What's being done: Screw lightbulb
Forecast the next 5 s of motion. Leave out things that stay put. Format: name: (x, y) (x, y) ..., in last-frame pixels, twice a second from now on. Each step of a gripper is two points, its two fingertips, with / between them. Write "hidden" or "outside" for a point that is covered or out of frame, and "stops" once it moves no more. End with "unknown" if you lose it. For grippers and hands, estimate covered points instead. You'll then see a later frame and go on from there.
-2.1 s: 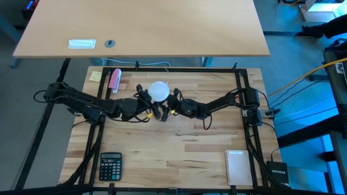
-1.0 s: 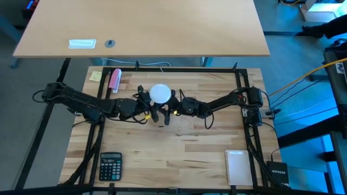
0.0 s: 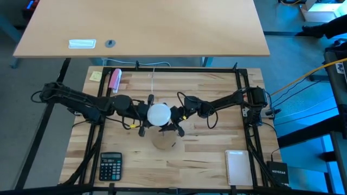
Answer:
white lightbulb: (159, 115) (159, 116) (159, 118) (160, 115) (161, 112) (161, 109) (162, 106) (162, 105) (162, 104) (162, 98) (161, 95)
lamp socket with round wooden base: (163, 133) (159, 135) (159, 132) (158, 129) (158, 126) (158, 125) (158, 125) (158, 125) (158, 123) (157, 117) (156, 114)
robot's left gripper: (167, 117)/(166, 122) (166, 120)/(164, 125) (166, 120)/(164, 125) (166, 117)/(165, 122) (167, 115)/(166, 120) (166, 109)/(166, 114) (163, 107)/(164, 111) (163, 107)/(164, 112) (163, 108)/(164, 112) (162, 97)/(164, 101) (163, 96)/(166, 100)
robot's right gripper: (158, 132)/(155, 127) (156, 134)/(153, 129) (155, 131)/(153, 126) (154, 125)/(153, 120) (157, 122)/(157, 108) (161, 118)/(162, 105) (159, 124)/(160, 112) (154, 123)/(154, 113) (154, 118)/(154, 113) (154, 109)/(156, 104) (154, 108)/(156, 103)

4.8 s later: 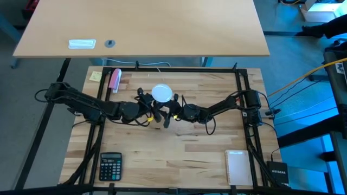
white lightbulb: (162, 94) (160, 96) (159, 100) (161, 107) (162, 115) (160, 122) (161, 123) (162, 116) (163, 111) (163, 107) (163, 106)
lamp socket with round wooden base: (157, 113) (155, 114) (153, 118) (153, 125) (156, 133) (161, 138) (162, 138) (159, 132) (159, 126) (161, 124) (161, 123)
robot's left gripper: (163, 95)/(166, 99) (162, 98)/(165, 102) (161, 102)/(164, 106) (164, 109)/(166, 113) (165, 115)/(166, 120) (168, 126)/(166, 131) (166, 127)/(164, 131) (166, 118)/(166, 123) (167, 113)/(166, 118) (167, 109)/(167, 113) (167, 108)/(167, 112)
robot's right gripper: (154, 108)/(156, 103) (154, 109)/(156, 104) (153, 111)/(155, 106) (153, 120)/(153, 114) (155, 129)/(153, 123) (159, 140)/(155, 135) (158, 139)/(154, 134) (155, 132)/(152, 120) (155, 121)/(157, 109) (171, 117)/(176, 107) (162, 124)/(168, 113)

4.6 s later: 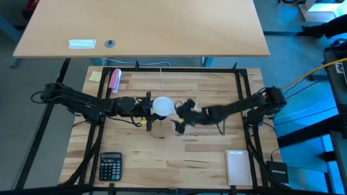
white lightbulb: (163, 107) (163, 106) (163, 106) (160, 112) (156, 119) (159, 115) (160, 111) (157, 109) stops
lamp socket with round wooden base: (161, 123) (161, 123) (162, 123) (165, 127) (169, 132) (165, 129) (161, 126) stops
robot's left gripper: (167, 108)/(167, 113) (167, 108)/(167, 112) (167, 108)/(167, 112) (166, 112)/(167, 116) (165, 120)/(164, 125) (166, 117)/(165, 122) (166, 112)/(166, 117) stops
robot's right gripper: (171, 120)/(176, 109) (161, 120)/(168, 109) (158, 116)/(162, 108) (157, 122)/(159, 116) (162, 136)/(159, 131) (160, 131)/(158, 123) (162, 123)/(163, 111) (164, 123)/(166, 111) (165, 120)/(167, 108) (162, 102)/(164, 90) (149, 105)/(149, 104)

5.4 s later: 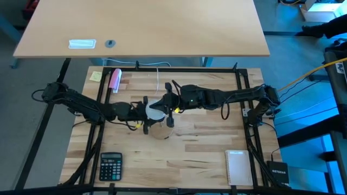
robot's left gripper: (163, 110)/(164, 118) (160, 113)/(160, 122) (150, 112)/(149, 121) (149, 111)/(149, 120) (149, 111)/(148, 120) (149, 111)/(148, 120) (149, 111)/(148, 120) (149, 111)/(148, 120) (150, 109)/(149, 118) (152, 108)/(151, 117) (152, 108)/(151, 117)

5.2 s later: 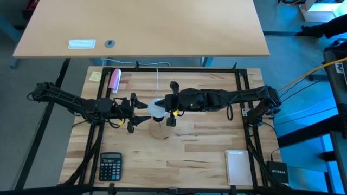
lamp socket with round wooden base: (160, 125) (160, 125) (160, 125) (158, 123) (154, 121) stops
robot's left gripper: (152, 108)/(151, 117) (152, 108)/(151, 117) (152, 108)/(151, 117) (147, 109)/(147, 118) (144, 101)/(145, 110) (151, 101)/(152, 111) (150, 99)/(151, 109) stops
robot's right gripper: (156, 104)/(156, 104) (154, 107)/(154, 107) (153, 108)/(153, 108) (153, 108)/(153, 108) (152, 108)/(152, 108) (152, 107)/(152, 107) (151, 106)/(151, 106) (155, 101)/(155, 100) (170, 110)/(171, 104) (156, 115)/(157, 105) (154, 112)/(155, 103)

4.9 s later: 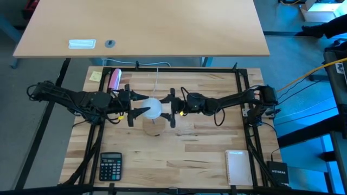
white lightbulb: (152, 108) (152, 108) (152, 108) (148, 105) stops
robot's right gripper: (154, 112)/(155, 102) (149, 115)/(149, 105) (149, 112)/(149, 107) (147, 110)/(147, 105) (147, 110)/(147, 105) (146, 111)/(147, 105) (146, 111)/(147, 105) (150, 113)/(151, 102) (159, 118)/(160, 108) (152, 122)/(152, 114) (152, 116)/(152, 108)

